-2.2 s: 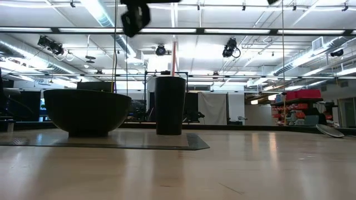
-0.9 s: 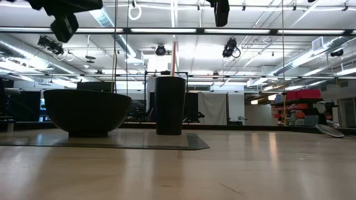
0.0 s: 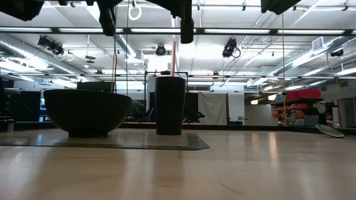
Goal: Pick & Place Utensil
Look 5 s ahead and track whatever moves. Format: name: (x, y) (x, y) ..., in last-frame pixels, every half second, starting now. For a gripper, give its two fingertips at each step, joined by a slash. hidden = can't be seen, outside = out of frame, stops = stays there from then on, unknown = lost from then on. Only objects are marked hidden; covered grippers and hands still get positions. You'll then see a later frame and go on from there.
pink and blue utensil: hidden hidden hidden hidden hidden hidden hidden hidden (102, 41) (101, 69) (100, 97)
robot's left gripper: outside outside outside outside outside outside outside outside (127, 30)/(127, 29) (120, 68)/(120, 68) (119, 82)/(119, 81)
robot's right gripper: outside outside outside outside outside (132, 2)/(133, 3) (133, 6)/(133, 6) outside/(138, 7) outside outside outside

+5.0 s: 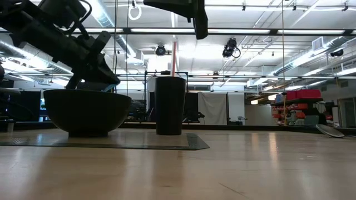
pink and blue utensil: (100, 97) (101, 101) hidden hidden hidden (108, 99) stops
robot's left gripper: (119, 82)/(119, 81) (117, 83)/(118, 83) (117, 87)/(118, 87) (116, 89)/(117, 88) (114, 91)/(116, 89) (113, 93)/(118, 89) (108, 90)/(113, 86) (107, 54)/(108, 45) (100, 36)/(98, 25) (101, 48)/(100, 37) (98, 49)/(97, 38)
robot's right gripper: outside outside/(146, 2) outside/(146, 2) outside/(146, 2) outside/(145, 1) outside outside/(162, 0) (252, 55)/(260, 63) (336, 124)/(346, 119) outside outside/(355, 140)

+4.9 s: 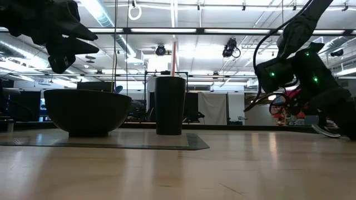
large metal spoon: (339, 133) (334, 134) (327, 135) (300, 93) (256, 66) (221, 63) (209, 60) (196, 50) (172, 26) hidden hidden
robot's left gripper: (99, 50)/(97, 39) (98, 49)/(97, 38) (99, 49)/(98, 39) (105, 46)/(105, 35) (131, 37)/(131, 21) (167, 29)/(173, 4) (186, 33)/(199, 13) (188, 27)/(193, 19) outside outside (120, 4)/(120, 2)
robot's right gripper: outside/(355, 140) outside (348, 141)/(347, 140) (297, 99)/(297, 99) (249, 67)/(249, 68) (204, 50)/(205, 51) (200, 54)/(201, 55) (197, 51)/(198, 52) (200, 32)/(202, 36) outside outside

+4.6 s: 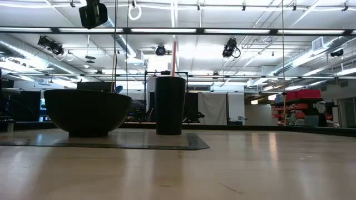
large metal spoon: hidden hidden hidden hidden (83, 32) (85, 43) (86, 60) (83, 71) (80, 75) (78, 78) (75, 79)
robot's left gripper: outside (121, 4)/(121, 3) (127, 6)/(127, 4) (127, 12)/(128, 5) (105, 23)/outside (91, 33)/(93, 18) (90, 31)/(91, 16) stops
robot's right gripper: outside outside outside outside outside outside (65, 22)/(66, 22) (68, 44)/(69, 43) (65, 45)/(66, 44) (62, 51)/(63, 50) (54, 50)/(59, 44)

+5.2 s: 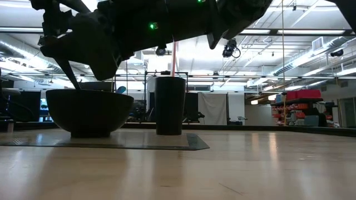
robot's left gripper: (90, 30)/(90, 15) (88, 27)/(88, 12) (84, 26)/(81, 12) outside (77, 16)/(76, 16) (74, 12)/(74, 11) (81, 21)/(81, 20) (68, 3)/(68, 3) outside (77, 6)/(74, 3) (76, 32)/(73, 30)
robot's right gripper: (49, 48)/(59, 42) outside outside outside (271, 2)/(271, 2) outside (280, 27)/(279, 27) (274, 36)/(273, 37) stops

